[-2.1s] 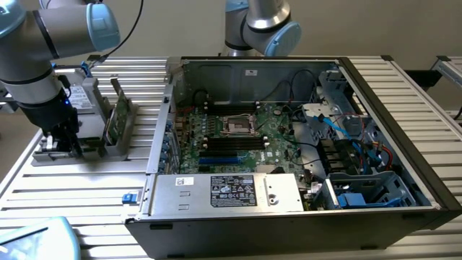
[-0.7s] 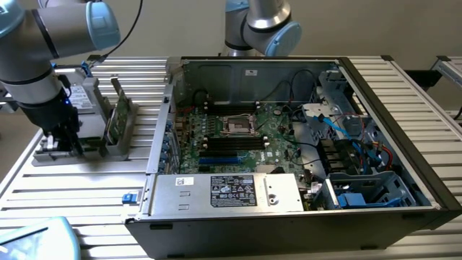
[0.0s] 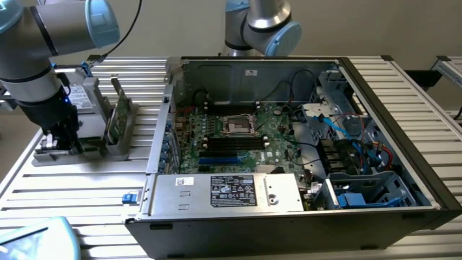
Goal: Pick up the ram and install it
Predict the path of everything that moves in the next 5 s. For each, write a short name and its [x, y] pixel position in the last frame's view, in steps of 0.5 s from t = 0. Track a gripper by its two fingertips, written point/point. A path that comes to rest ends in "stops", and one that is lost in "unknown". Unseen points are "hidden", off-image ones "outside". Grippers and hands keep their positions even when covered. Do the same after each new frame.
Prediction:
green RAM stick: [68, 152] [67, 151] [67, 150] [66, 148] [65, 147] [62, 143] [59, 139] [57, 135] [57, 130] [60, 125] [64, 122]
gripper: [75, 150]/[75, 152] [75, 149]/[74, 151] [74, 148]/[74, 150] [74, 147]/[73, 149] [73, 146]/[73, 147] [72, 144]/[71, 145] [69, 139]/[68, 140] [66, 133]/[65, 134] [67, 128]/[66, 130] [70, 124]/[69, 126] [74, 121]/[74, 123]

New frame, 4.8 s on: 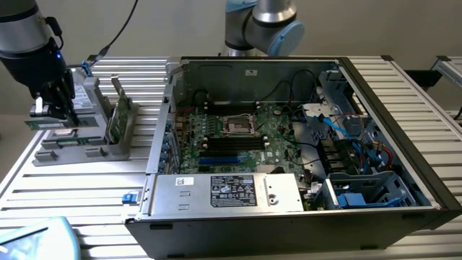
green RAM stick: [61, 123] [67, 121] [72, 117] [75, 111] [76, 106] [79, 101] [84, 98] [95, 96] [103, 93] [110, 90] [116, 88]
gripper: [72, 122]/[72, 124] [78, 120]/[77, 122] [83, 116]/[83, 118] [86, 110]/[85, 112] [88, 105]/[88, 106] [91, 100]/[91, 101] [99, 97]/[98, 99] [108, 95]/[108, 97] [116, 93]/[116, 95] [123, 90]/[122, 92] [129, 88]/[129, 90]

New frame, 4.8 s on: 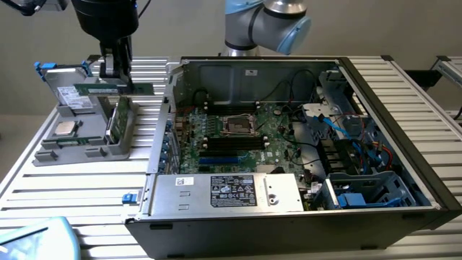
green RAM stick: [114, 89] [120, 87] [127, 86] [136, 84] [151, 84] [164, 85] [177, 85] [190, 86] [203, 86] [216, 86] [227, 86]
gripper: [127, 89]/[126, 90] [133, 87]/[133, 89] [140, 85]/[140, 87] [151, 85]/[151, 86] [163, 85]/[163, 87] [176, 85]/[176, 87] [188, 85]/[188, 87] [201, 86]/[201, 88] [214, 86]/[214, 88] [226, 86]/[227, 87] [239, 86]/[239, 88]

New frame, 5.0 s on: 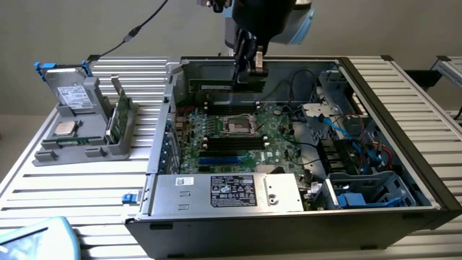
green RAM stick: [227, 86] [239, 89] [247, 92] [246, 93] [245, 94] [245, 95] stops
gripper: [239, 86]/[239, 88] [250, 88]/[251, 90] [257, 92]/[258, 93] [256, 93]/[256, 94] [255, 95]/[256, 97] stops

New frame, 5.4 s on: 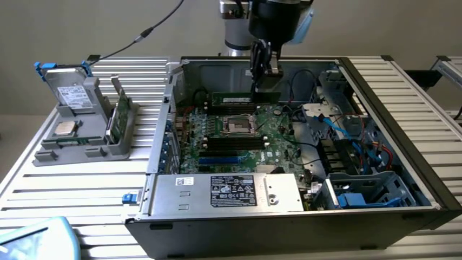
green RAM stick: [246, 98] [243, 100] [242, 102] [242, 103] [242, 105] [242, 106] [242, 106] stops
gripper: [256, 98]/[257, 99] [253, 100]/[253, 101] [252, 102]/[252, 103] [252, 104]/[252, 105] [251, 105]/[251, 106] stops

